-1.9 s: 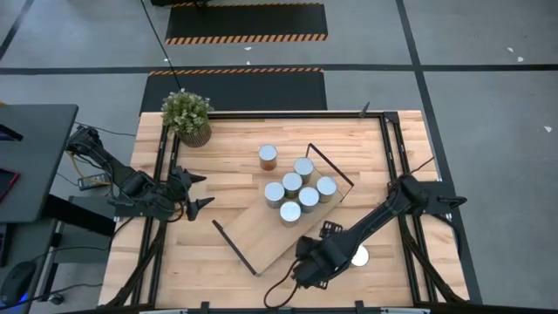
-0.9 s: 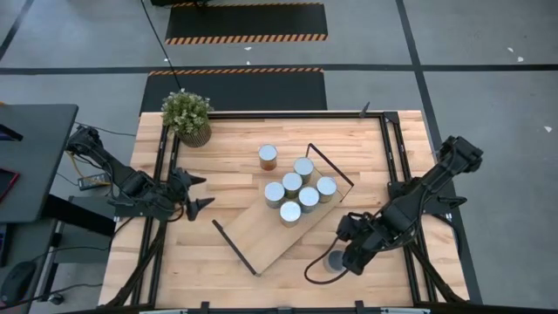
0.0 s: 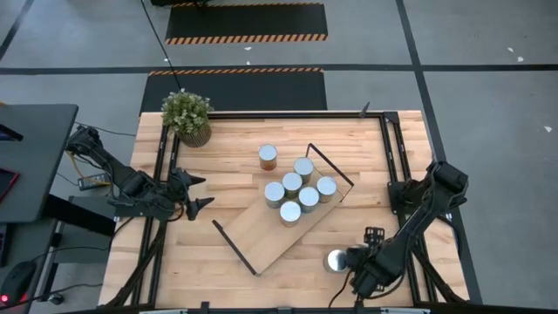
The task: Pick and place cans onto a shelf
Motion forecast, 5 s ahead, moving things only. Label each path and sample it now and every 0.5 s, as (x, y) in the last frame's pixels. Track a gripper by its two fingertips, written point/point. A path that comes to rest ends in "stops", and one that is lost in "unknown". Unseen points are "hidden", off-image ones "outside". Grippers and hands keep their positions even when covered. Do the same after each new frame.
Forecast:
orange-labelled can: hidden hidden hidden hidden hidden (280, 241) (253, 224) (246, 217) hidden hidden hidden
robot's right gripper: (370, 270)/(371, 246) (358, 267)/(358, 243) (353, 260)/(352, 238) (351, 240)/(354, 221) (316, 236)/(321, 216) (288, 251)/(289, 229) (258, 230)/(259, 208) (250, 222)/(248, 202) (260, 226)/(256, 207) (267, 230)/(262, 209) (263, 232)/(258, 209)

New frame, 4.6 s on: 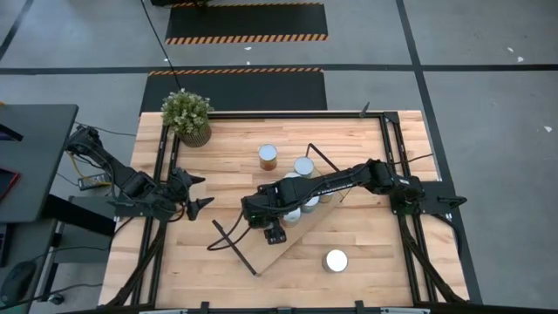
robot's right gripper: (267, 232)/(262, 210) (261, 234)/(257, 210) (256, 235)/(249, 212) (255, 222)/(250, 199) (255, 217)/(252, 193) (261, 237)/(257, 211) (300, 262)/(303, 237) (313, 265)/(320, 243) (322, 266)/(332, 247) (327, 270)/(341, 250) (333, 269)/(344, 251)

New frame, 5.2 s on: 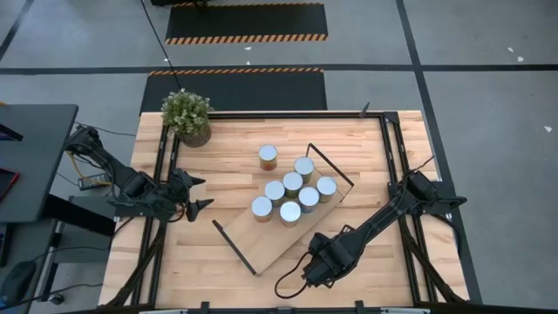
pale-labelled can: hidden hidden hidden (273, 245) (274, 244) (276, 241) (277, 240) (277, 240) (277, 238) (276, 232) (276, 231)
robot's right gripper: (331, 266)/(342, 248) (311, 258)/(322, 239) (292, 258)/(301, 239) (278, 250)/(286, 230) (274, 249)/(280, 227) (271, 246)/(278, 224) (271, 260)/(269, 235) (274, 258)/(270, 235) (279, 249)/(274, 227) (273, 239)/(270, 218) (261, 229)/(263, 206)

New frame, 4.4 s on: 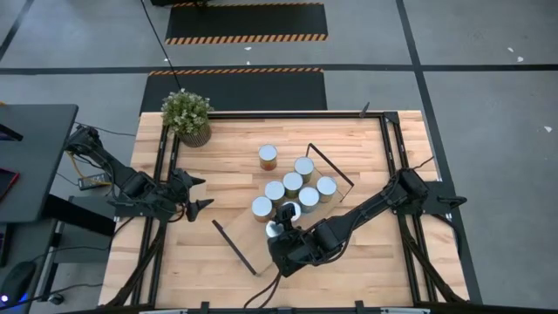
robot's left gripper: (205, 181)/(214, 199) (205, 181)/(214, 199) (204, 172)/(215, 190) (196, 154)/(212, 171) (198, 154)/(214, 173) (227, 189)/(227, 216) (226, 173)/(227, 200) (223, 168)/(226, 193) (225, 173)/(225, 198) stops
robot's right gripper: (275, 240)/(271, 219) (263, 235)/(263, 211) (250, 198)/(254, 176) (254, 165)/(260, 147) (253, 156)/(257, 136) (252, 156)/(256, 136) (257, 159)/(260, 139) (257, 157)/(261, 138) (256, 160)/(261, 141) (259, 161)/(264, 142) (262, 161)/(268, 143)

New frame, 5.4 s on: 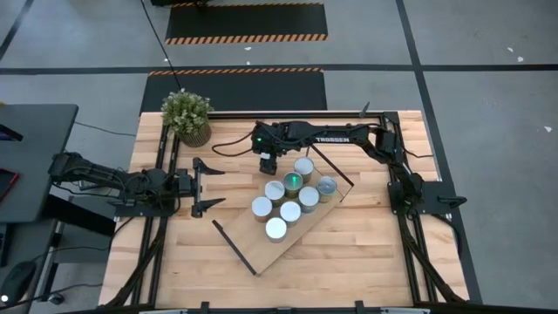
orange-labelled can: (268, 157) (248, 163) (239, 193) (239, 214) (242, 220) (244, 222) stops
robot's right gripper: (263, 161)/(267, 145) (245, 168)/(249, 148) (237, 198)/(237, 176) (239, 223)/(238, 199) (240, 229)/(239, 207) (242, 233)/(239, 211) (245, 233)/(243, 211) (242, 232)/(240, 206) (253, 217)/(253, 192) (265, 213)/(267, 190) (281, 204)/(285, 182)

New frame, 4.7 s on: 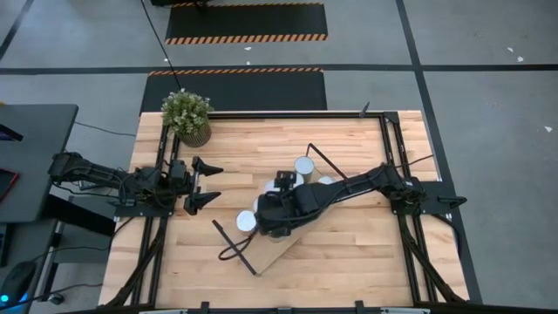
robot's left gripper: (224, 170)/(222, 192) (224, 171)/(222, 192) (227, 178)/(225, 201) (227, 183)/(223, 207) (227, 181)/(223, 205) (226, 177)/(222, 204) (221, 159)/(225, 183) (222, 161)/(227, 185) (217, 156)/(225, 178) stops
robot's right gripper: (272, 210)/(274, 188) (285, 200)/(290, 178) (308, 188)/(317, 167) (315, 185)/(322, 163) (333, 180)/(334, 159) (341, 180)/(343, 159) (346, 186)/(346, 164) (345, 190)/(344, 168) (345, 176)/(348, 156) stops

